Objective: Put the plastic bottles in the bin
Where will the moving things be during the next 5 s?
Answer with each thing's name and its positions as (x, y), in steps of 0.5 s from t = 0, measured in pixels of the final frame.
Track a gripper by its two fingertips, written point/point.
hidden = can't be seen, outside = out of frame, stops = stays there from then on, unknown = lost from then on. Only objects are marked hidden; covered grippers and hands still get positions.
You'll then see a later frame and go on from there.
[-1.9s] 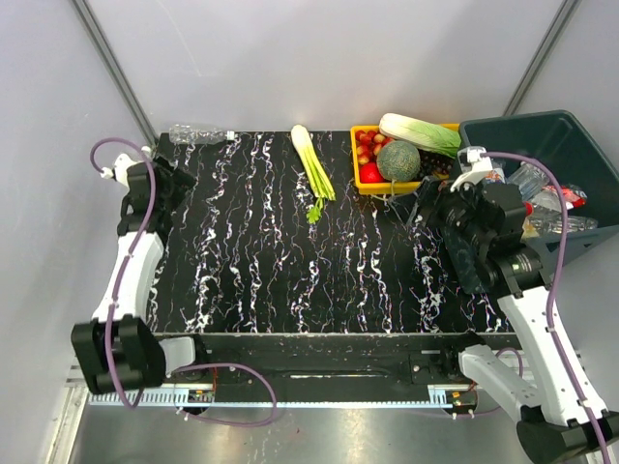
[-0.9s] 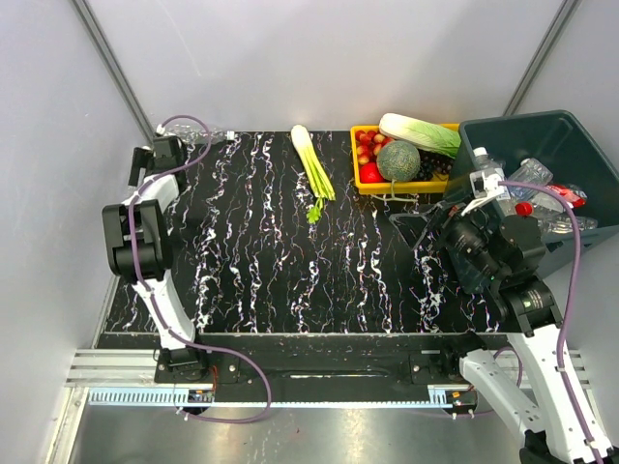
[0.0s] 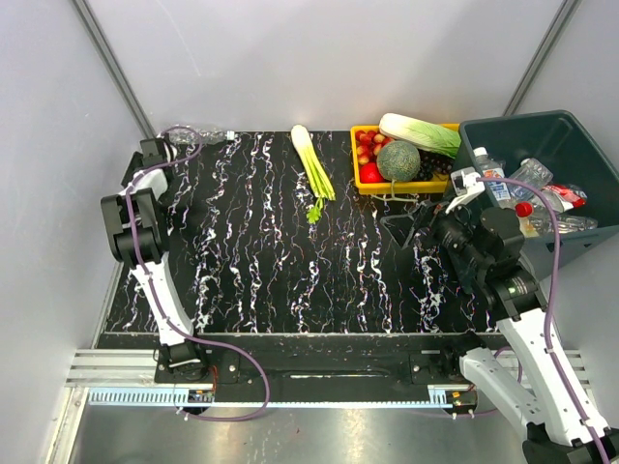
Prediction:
clear plastic bottle with blue-topped cap: hidden hidden hidden hidden hidden hidden hidden (142, 173) (145, 172) (151, 169) (159, 167)
robot's left gripper: (126, 187)/(150, 197) (129, 191)/(149, 199) (122, 189)/(141, 197) (125, 189)/(134, 193) (131, 185)/(143, 191) (122, 180)/(146, 193) (118, 181)/(143, 197) (118, 185)/(140, 203) (123, 191)/(137, 204) (129, 190)/(141, 201) (154, 187)/(166, 197)

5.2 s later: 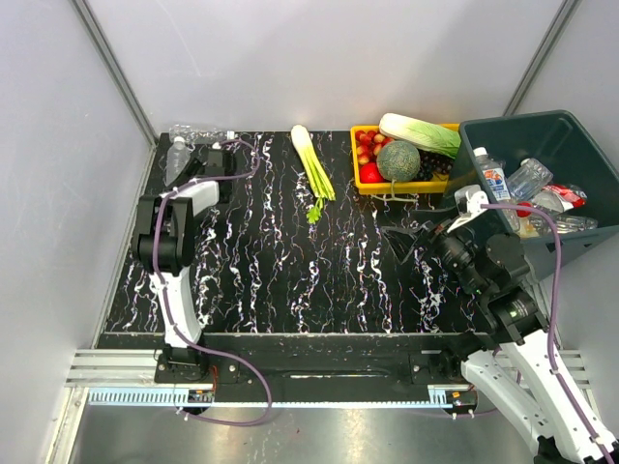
clear plastic bottle with blue-topped cap: (177, 165) (208, 164) (237, 162) (242, 153) (243, 145) (243, 145) (241, 142) stops
robot's left gripper: (169, 189)/(182, 198) (225, 216)/(230, 217) (209, 199)/(239, 186) (215, 180)/(231, 153) (234, 179)/(242, 153) (238, 163)/(239, 138) (237, 152)/(234, 132) (236, 166)/(235, 157) (216, 168)/(214, 146) (215, 159)/(212, 139) (210, 152)/(208, 137)
robot's right gripper: (382, 227)/(409, 212) (383, 227)/(411, 212) (378, 228)/(405, 215) (375, 227)/(402, 216) (373, 225)/(401, 216) (369, 221)/(398, 213) (366, 215)/(395, 209) (367, 211)/(396, 208) (380, 217)/(409, 213) (373, 215)/(402, 211) (370, 209)/(399, 206)

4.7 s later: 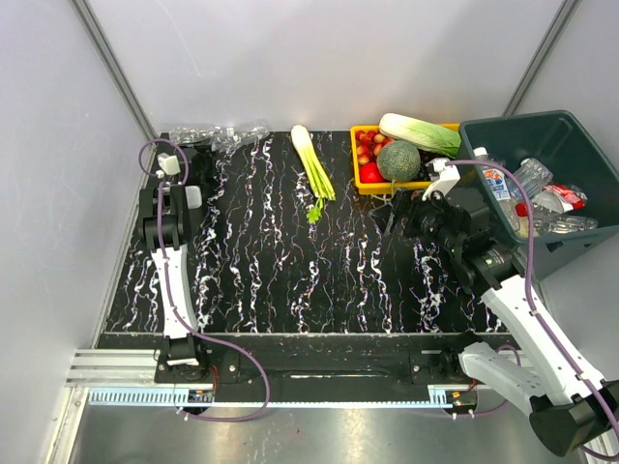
clear plastic bottle with blue-topped cap: (239, 138) (239, 138) (240, 146) (240, 157) (246, 182) (245, 183) (259, 228) (268, 257) (271, 256) (275, 251) (313, 219)
robot's left gripper: (211, 157)/(208, 139) (210, 152)/(208, 136) (211, 146)/(207, 132) (211, 150)/(209, 143) (219, 169)/(218, 162) (216, 147)/(218, 140) (252, 175)/(259, 172) (281, 204)/(285, 203) (282, 200)/(286, 200) (280, 199)/(285, 199) (262, 200)/(280, 201)
robot's right gripper: (371, 212)/(400, 209) (370, 209)/(399, 205) (366, 207)/(395, 204) (363, 207)/(392, 204) (369, 213)/(398, 212) (381, 215)/(410, 211) (369, 221)/(395, 217) (332, 222)/(352, 221) (279, 240)/(298, 235) (257, 244)/(272, 239) (283, 231)/(295, 228)

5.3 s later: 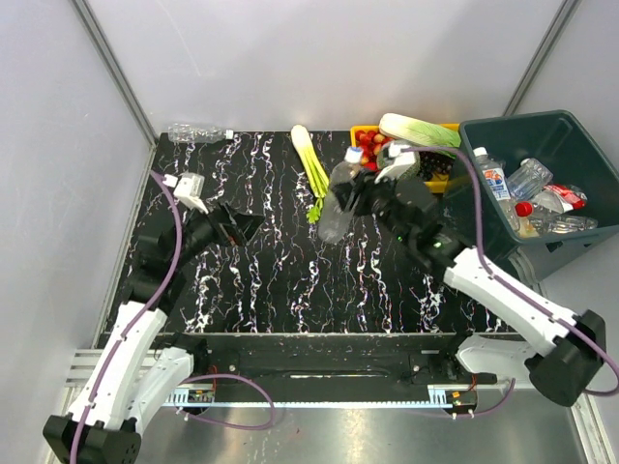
clear plastic bottle with blue-topped cap: (339, 196) (440, 123) (516, 119) hidden hidden (525, 172) stops
robot's left gripper: (239, 211)/(264, 215) (229, 220)/(257, 223) (225, 220)/(254, 223) (225, 222)/(254, 224) (218, 224)/(249, 223) (205, 225)/(236, 216) (201, 210)/(225, 192) (200, 171)/(215, 149) (205, 157)/(214, 135) (198, 152)/(203, 128) (195, 140)/(197, 119)
robot's right gripper: (333, 184)/(349, 182) (437, 102)/(465, 100) (515, 110)/(547, 111) (516, 135)/(558, 134) (484, 144)/(532, 142) (403, 158)/(443, 150) (329, 217)/(358, 199) (315, 231)/(342, 212) (317, 221)/(346, 203) stops

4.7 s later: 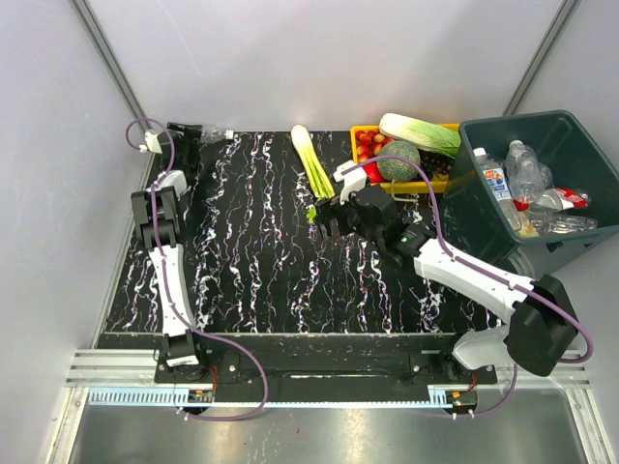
clear plastic bottle with white cap: (198, 133) (199, 131) (202, 131) (213, 141) (253, 187) (293, 239) (291, 239) (304, 214) (364, 152) (458, 100) (543, 108)
robot's left gripper: (196, 148)/(199, 126) (194, 137)/(196, 122) (198, 143)/(199, 133) (197, 127)/(202, 117) (249, 179)/(259, 177) (287, 238)/(297, 245) (285, 236)/(295, 244) (273, 225)/(296, 241) (239, 214)/(271, 225) (225, 212)/(259, 220) (223, 212)/(258, 219)
robot's right gripper: (315, 218)/(345, 202) (315, 219)/(345, 203) (313, 220)/(342, 204) (330, 214)/(361, 202) (332, 224)/(361, 212) (307, 227)/(330, 215) (289, 223)/(305, 216) (297, 207)/(309, 202) (361, 138)/(382, 131) (448, 94)/(478, 89) (523, 92)/(554, 87)

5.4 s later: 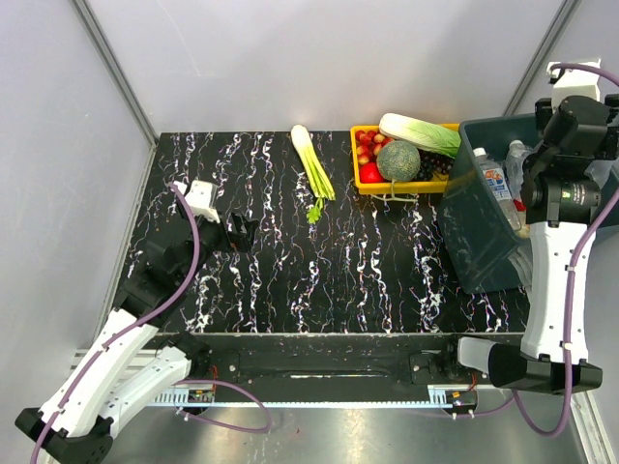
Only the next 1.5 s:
clear plastic bottle with white cap: (586, 169) hidden hidden (570, 179)
robot's right gripper: (571, 129)/(617, 129) (538, 137)/(593, 141) (468, 131)/(510, 137) (378, 182)/(402, 180)

